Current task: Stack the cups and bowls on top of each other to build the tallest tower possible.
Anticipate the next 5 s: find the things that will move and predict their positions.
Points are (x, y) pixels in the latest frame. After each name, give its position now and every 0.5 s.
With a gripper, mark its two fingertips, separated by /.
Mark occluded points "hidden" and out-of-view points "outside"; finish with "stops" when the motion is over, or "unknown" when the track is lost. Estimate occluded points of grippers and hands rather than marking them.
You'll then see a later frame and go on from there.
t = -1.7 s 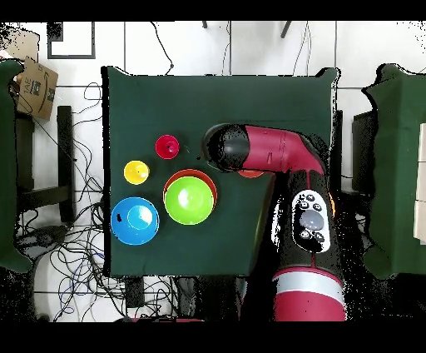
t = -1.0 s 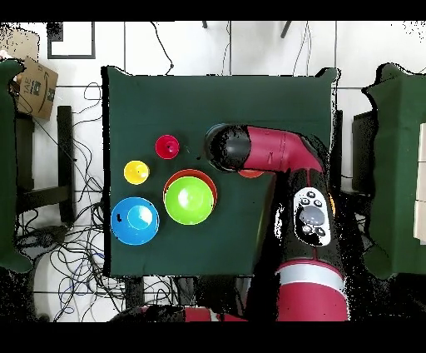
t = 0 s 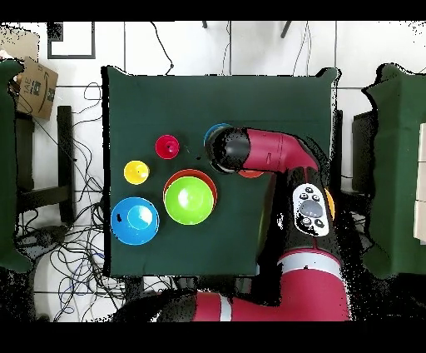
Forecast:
small green bowl: (222, 143) (222, 143) (222, 143) (222, 143) (222, 143) (220, 143) (220, 143) (220, 141) (221, 131) (219, 131) (213, 136)
gripper: (230, 145)/(243, 150) (231, 142)/(243, 147) (230, 139)/(243, 144) (229, 143)/(241, 147) (228, 146)/(240, 150) (234, 148)/(234, 148) (234, 148)/(234, 148) (234, 144)/(234, 144) (237, 134)/(237, 134) (235, 133)/(235, 133) (226, 141)/(226, 141)

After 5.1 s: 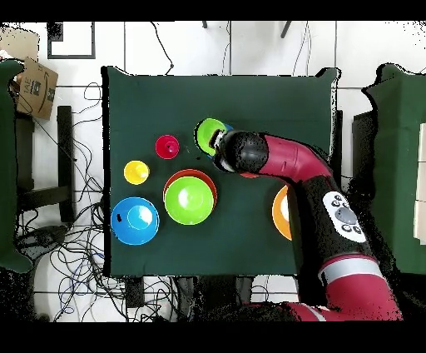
small green bowl: (212, 137) (201, 137) (198, 137) (201, 140) (207, 140) (209, 139) (219, 139) stops
gripper: (225, 141)/(225, 141) (215, 141)/(215, 141) (211, 140)/(211, 140) (214, 144)/(214, 144) (221, 144)/(221, 144) (221, 143)/(221, 143) (215, 141)/(227, 147) (214, 141)/(226, 147) (206, 149)/(218, 154) (188, 168)/(201, 171) (189, 188)/(202, 191)

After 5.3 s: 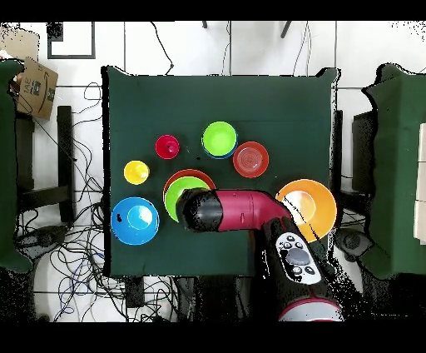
gripper: (197, 195)/(210, 198) (202, 196)/(214, 198) (206, 201)/(218, 204) (206, 207)/(218, 210) (208, 209)/(220, 212) (209, 210)/(221, 213) (212, 200)/(224, 204) (218, 190)/(230, 194) (217, 191)/(230, 195) (215, 200)/(227, 203) (219, 200)/(231, 204)

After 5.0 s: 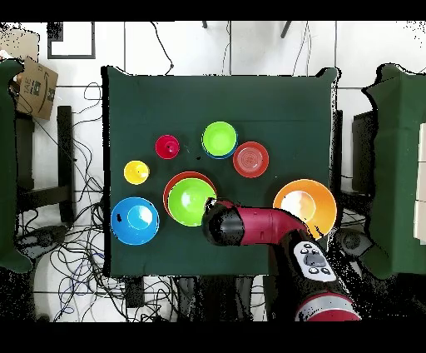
gripper: (217, 201)/(229, 205) (228, 196)/(241, 200) (232, 195)/(245, 199) (229, 205)/(241, 208) (228, 213)/(240, 216) (227, 218)/(239, 221) (222, 217)/(234, 220) (217, 213)/(229, 215) (213, 208)/(225, 210) stops

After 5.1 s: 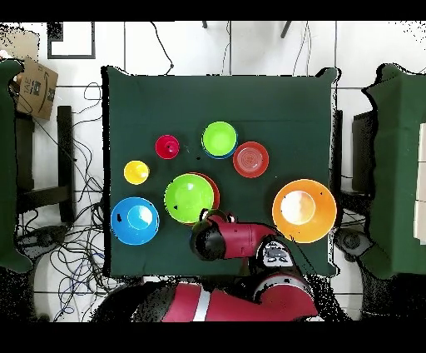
large green bowl: (189, 198) (189, 201) (188, 201) (185, 204) (181, 203) (178, 204) (177, 204) (174, 206) (168, 207) (163, 207) (159, 203)
large red bowl: (193, 198) (193, 200) (192, 201) (190, 203) (186, 202) (183, 202) (183, 202) (179, 203) (173, 203) (167, 202) (164, 200)
large blue bowl: (135, 220) (135, 220) (135, 220) (135, 220) (135, 220) (134, 221) (133, 221) (131, 222) (126, 227) (122, 231) (121, 231)
gripper: (214, 208)/(226, 211) (215, 207)/(227, 209) (215, 206)/(227, 208) (213, 203)/(225, 206) (210, 197)/(222, 200) (207, 198)/(219, 201) (206, 197)/(217, 200) (203, 194)/(214, 197) (192, 191)/(204, 194) (187, 194)/(189, 194) (186, 196)/(187, 196)

